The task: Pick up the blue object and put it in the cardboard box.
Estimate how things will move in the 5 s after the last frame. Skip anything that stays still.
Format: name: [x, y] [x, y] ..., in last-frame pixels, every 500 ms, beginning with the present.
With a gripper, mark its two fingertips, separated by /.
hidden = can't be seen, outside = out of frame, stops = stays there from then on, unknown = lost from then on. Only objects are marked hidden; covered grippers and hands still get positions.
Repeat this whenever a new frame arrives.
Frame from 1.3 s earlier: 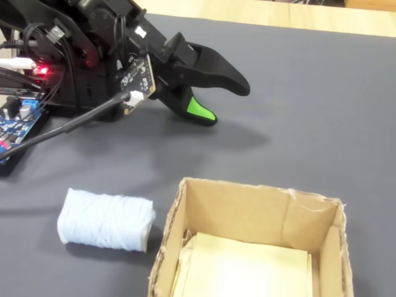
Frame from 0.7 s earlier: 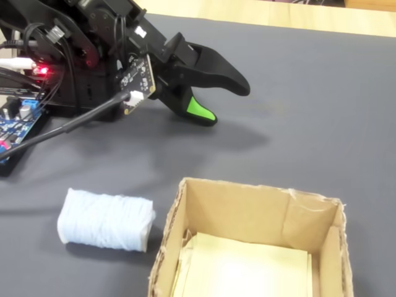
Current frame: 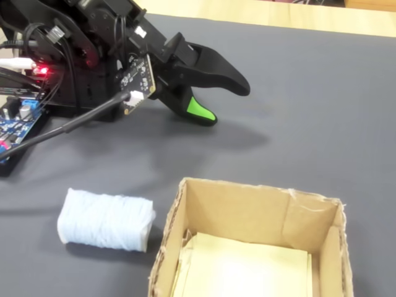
light blue thread spool: [106, 221] [106, 221] [106, 221] [106, 221] [106, 221] [104, 224] [102, 228] [100, 231] [98, 231] [143, 178] [200, 136]
black robot gripper: [246, 92]/[214, 122] [247, 92]/[214, 122] [246, 98]/[213, 127] [240, 110]/[209, 134] [244, 106]/[222, 129] [194, 155]/[179, 161] [144, 204]/[137, 192] [102, 245]/[102, 220] [97, 248]/[99, 227] [146, 178]/[139, 179] [209, 124]/[189, 144]

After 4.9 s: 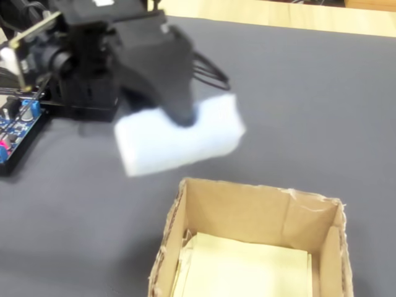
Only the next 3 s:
light blue thread spool: [179, 135] [255, 192] [253, 271] [221, 270] stops
black robot gripper: [186, 123]/[170, 141] [258, 143]/[231, 167] [280, 144]/[251, 174] [306, 79]/[273, 123] [268, 83]/[234, 117] [252, 90]/[219, 121] [246, 92]/[213, 124]

